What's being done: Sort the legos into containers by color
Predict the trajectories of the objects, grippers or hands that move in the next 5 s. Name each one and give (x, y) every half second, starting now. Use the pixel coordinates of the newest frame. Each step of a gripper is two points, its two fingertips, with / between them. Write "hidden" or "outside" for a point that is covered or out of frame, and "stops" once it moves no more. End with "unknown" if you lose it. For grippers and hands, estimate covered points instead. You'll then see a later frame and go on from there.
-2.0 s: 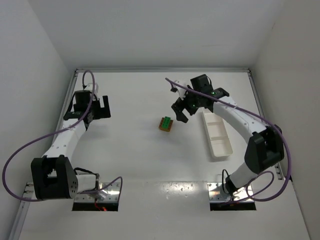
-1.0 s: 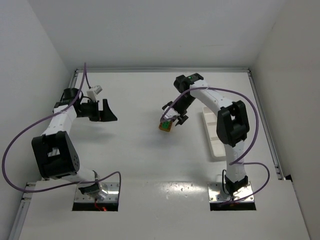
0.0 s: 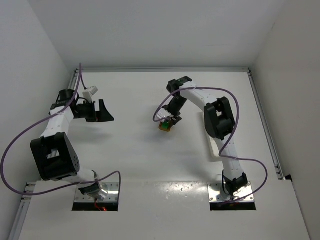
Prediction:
green lego brick: (167, 119) (167, 119) (166, 120) (159, 120) (155, 107) (150, 106) (149, 106) (147, 109) (147, 108) (148, 107) (158, 100)
green lego brick: (166, 125) (166, 125) (166, 124) (165, 121) (160, 111) (153, 111) (153, 111) (151, 113) (150, 113) (148, 114) (146, 118)
green lego brick: hidden hidden hidden hidden (156, 116) (149, 115) (148, 116) (146, 118) (145, 118) (144, 118) (141, 123)
yellow lego brick: hidden hidden hidden (159, 127) (151, 112) (144, 109) (143, 109) (141, 110) (140, 110) (139, 110) (136, 115)
brown lego plate: (167, 121) (167, 121) (166, 122) (162, 122) (156, 110) (149, 109) (149, 109) (146, 111) (146, 111) (144, 112) (141, 116)
brown lego plate: (165, 127) (165, 127) (165, 127) (162, 125) (155, 112) (149, 111) (148, 111) (146, 113) (145, 113) (145, 114) (142, 119)
robot's left gripper: (103, 119)/(114, 119) (102, 120)/(113, 120) (103, 121)/(114, 121) (97, 119)/(112, 122) (120, 123)/(129, 127) (130, 111)/(141, 119) (129, 109)/(140, 116) (133, 105)/(144, 114) (135, 106)/(144, 114) (137, 108)/(142, 112) (134, 114)/(138, 117)
robot's right gripper: (170, 128)/(162, 121) (169, 127)/(163, 122) (169, 126)/(164, 123) (164, 123)/(161, 119) (155, 106)/(156, 107) (147, 105)/(148, 107) (147, 106)/(148, 109) (145, 108)/(146, 111) (143, 109)/(144, 112) (144, 108)/(145, 111) (158, 98)/(159, 101)

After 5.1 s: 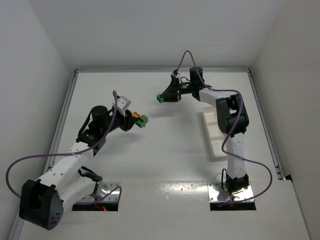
green lego brick: (161, 98) (193, 94) (211, 109) (211, 117) (208, 118) stops
green lego brick: (145, 119) (145, 119) (147, 120) (147, 120) (148, 119) (152, 119) (151, 119) (150, 119) (150, 118) (156, 112) (173, 101)
green lego brick: (141, 124) (141, 124) (142, 125) (142, 125) (143, 124) (147, 123) (145, 123) (145, 123) (145, 122) (150, 116) (167, 105)
yellow lego brick: (135, 116) (135, 116) (137, 117) (138, 117) (138, 116) (142, 116) (140, 116) (139, 116) (139, 115) (140, 117) (141, 123)
brown lego plate: (141, 117) (141, 118) (142, 118) (142, 118) (143, 118) (148, 118) (146, 118) (146, 118) (146, 117) (151, 111) (168, 99)
brown lego plate: (142, 120) (142, 121) (143, 121) (143, 121) (144, 121) (149, 121) (147, 121) (147, 121) (147, 120) (152, 114) (169, 102)
robot's left gripper: (134, 114)/(138, 118) (134, 115)/(138, 119) (136, 117)/(140, 120) (136, 116)/(140, 119) (137, 115)/(141, 118) (141, 114)/(145, 117) (139, 114)/(143, 117) (138, 114)/(143, 118) (139, 114)/(143, 117) (139, 113)/(143, 116) (139, 119)/(144, 123)
robot's right gripper: (160, 98)/(161, 101) (192, 94)/(194, 96) (209, 111)/(213, 111) (210, 115)/(215, 114) (202, 111)/(211, 109) (166, 114)/(168, 117) (157, 114)/(157, 119) (153, 116)/(153, 121) (150, 118)/(150, 122) (150, 117)/(150, 120) (175, 100)/(175, 103)

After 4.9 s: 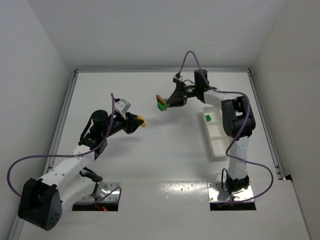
green lego brick: (166, 103) (194, 97) (223, 93) (240, 96) (244, 98) (226, 96) (196, 93) (173, 92) (173, 95) (174, 99) (174, 102)
green lego brick: (161, 106) (188, 100) (216, 94) (233, 97) (237, 99) hidden hidden hidden hidden hidden hidden
yellow lego brick: (141, 121) (161, 127) (199, 132) (217, 141) (222, 144) (220, 152) stops
brown lego plate: (162, 101) (190, 94) (220, 88) (238, 91) (242, 92) (222, 91) (191, 89) (167, 89) (168, 92) (169, 95) (169, 99)
brown lego plate: (162, 104) (191, 98) (219, 93) (236, 97) (241, 99) (222, 97) (192, 95) (170, 95) (169, 98) (168, 101) (168, 105)
robot's left gripper: (139, 117)/(143, 120) (149, 124)/(152, 127) (197, 125)/(199, 129) (222, 138)/(224, 143) (223, 137)/(226, 146) (217, 131)/(222, 143) (158, 85)/(168, 91) (159, 105)/(165, 108) (159, 108)/(164, 111) (158, 103)/(163, 105) (161, 105)/(164, 107)
robot's right gripper: (166, 103)/(166, 106) (191, 98)/(191, 101) (225, 90)/(226, 92) (238, 99)/(240, 102) (242, 99)/(244, 102) (239, 96)/(241, 99) (200, 90)/(203, 89) (174, 96)/(177, 92) (173, 101)/(175, 97) (174, 103)/(176, 99) (175, 106)/(177, 102)

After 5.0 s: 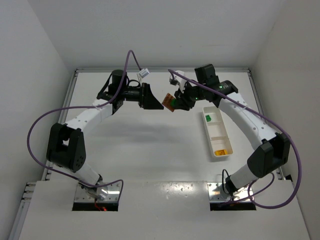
green lego brick: (174, 103) (170, 107) (168, 107) (178, 106) (198, 107) (209, 115) (211, 116) (213, 117) stops
green lego brick: hidden hidden (118, 121) hidden hidden hidden hidden hidden (89, 116) hidden hidden
brown lego plate: (169, 99) (166, 103) (165, 104) (161, 109) (151, 104) (148, 104) (163, 109) (186, 115) (208, 121) (213, 125) (214, 129)
brown lego plate: (168, 106) (164, 111) (148, 137) (145, 147) stops
robot's left gripper: (161, 105)/(164, 107) (161, 105)/(163, 106) (163, 106)/(163, 106) (158, 111)/(159, 111) (146, 104)/(147, 105) (145, 107)/(145, 107) (144, 106)/(145, 107) (162, 111)/(163, 112) (204, 122)/(204, 122) (218, 126)/(219, 127) (208, 124)/(214, 130)
robot's right gripper: (175, 106)/(177, 102) (171, 111)/(172, 106) (170, 110)/(171, 105) (177, 110)/(179, 105) (201, 107)/(205, 106) (211, 119)/(215, 117) (211, 115)/(216, 113) (209, 108)/(224, 105) (234, 97)/(252, 100) (237, 105)/(255, 108) (233, 106)/(250, 107)

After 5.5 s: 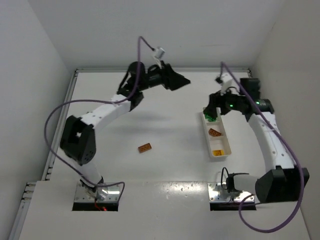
green lego brick: hidden (89, 116) (89, 116) hidden hidden (89, 116) (89, 116) (89, 116) (92, 116) (123, 110) (147, 104)
brown lego plate: (145, 148) (145, 148) (145, 148) (144, 148) (144, 148) (144, 147) (145, 145) (145, 145) (147, 144) (180, 121) (205, 114)
robot's left gripper: (183, 77)/(190, 80) (94, 94)/(109, 91) (74, 125)/(89, 120) (76, 130)/(89, 124) (81, 128)/(92, 121) (85, 113)/(97, 109) (81, 114)/(94, 114) (85, 114)/(95, 116) (90, 115)/(95, 116) (111, 109)/(115, 111) (150, 102)/(154, 104)
robot's right gripper: (204, 112)/(214, 105) (159, 137)/(157, 123) (151, 150)/(146, 139) (147, 152)/(143, 142) (145, 151)/(144, 146) (144, 149)/(143, 144) (146, 147)/(145, 142) (146, 146)/(145, 141) (147, 145)/(146, 141) (168, 109)/(170, 105) (206, 124)/(210, 120)

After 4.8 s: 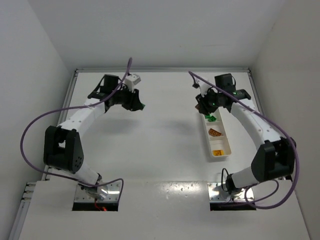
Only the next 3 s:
green lego brick: (142, 106) (155, 101) (161, 100) (167, 99) (194, 106) hidden hidden
brown lego plate: (201, 107) (212, 125) (217, 132) stops
robot's left gripper: (139, 105)/(143, 107) (157, 98)/(161, 101) (158, 98)/(162, 100) (160, 100)/(164, 101) (196, 102)/(199, 104) (210, 114)/(212, 116) (210, 107)/(219, 115)
robot's right gripper: (199, 111)/(203, 107) (214, 133)/(217, 130) (214, 133)/(218, 130) (213, 131)/(220, 125) (226, 111)/(242, 109) (231, 111)/(246, 113) (228, 108)/(242, 110)

